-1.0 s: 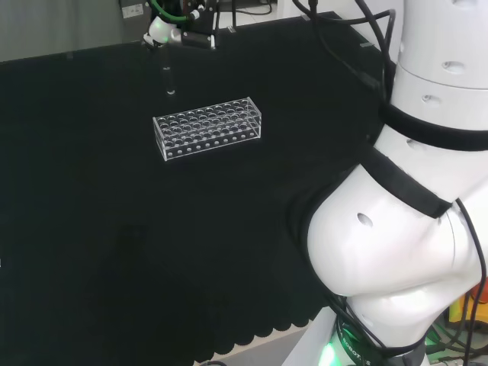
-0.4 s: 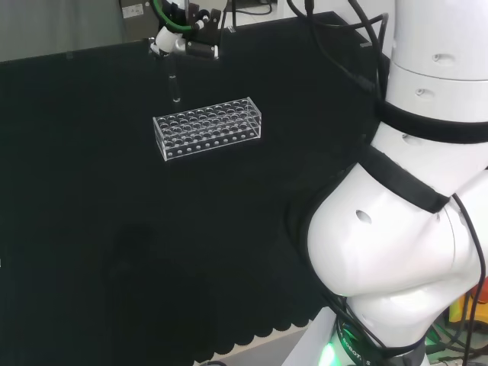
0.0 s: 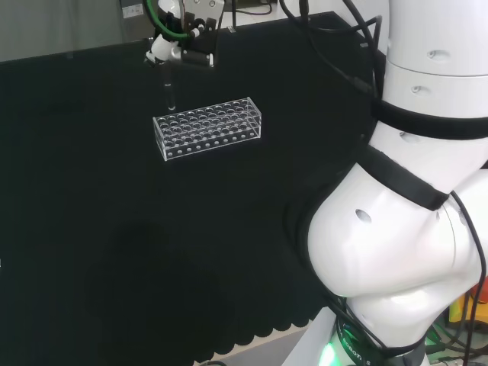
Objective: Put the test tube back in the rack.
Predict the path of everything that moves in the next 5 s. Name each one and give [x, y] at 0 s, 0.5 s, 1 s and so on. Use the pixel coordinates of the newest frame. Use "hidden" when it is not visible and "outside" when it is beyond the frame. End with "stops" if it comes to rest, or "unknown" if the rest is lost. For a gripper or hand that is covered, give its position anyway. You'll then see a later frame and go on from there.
clear glass test tube: [168, 82] [170, 89] [170, 92] [170, 94] [170, 96] [170, 99] [171, 102] [173, 107] [174, 110] [175, 116] [175, 121]
robot's hand: [155, 58] [157, 69] [159, 74] [160, 75] [159, 75] [158, 79] [160, 81] [165, 87] [168, 87] [169, 94] [166, 104]

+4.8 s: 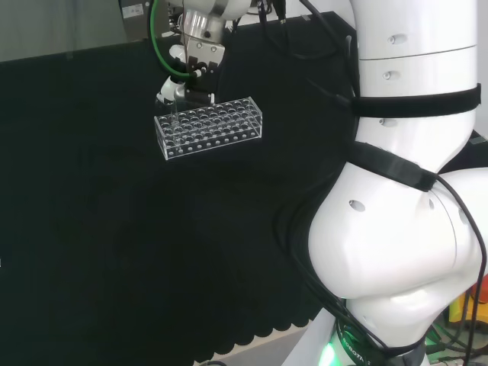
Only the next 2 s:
robot's hand: [166, 100] [166, 106] [169, 107] [160, 88] [156, 50]

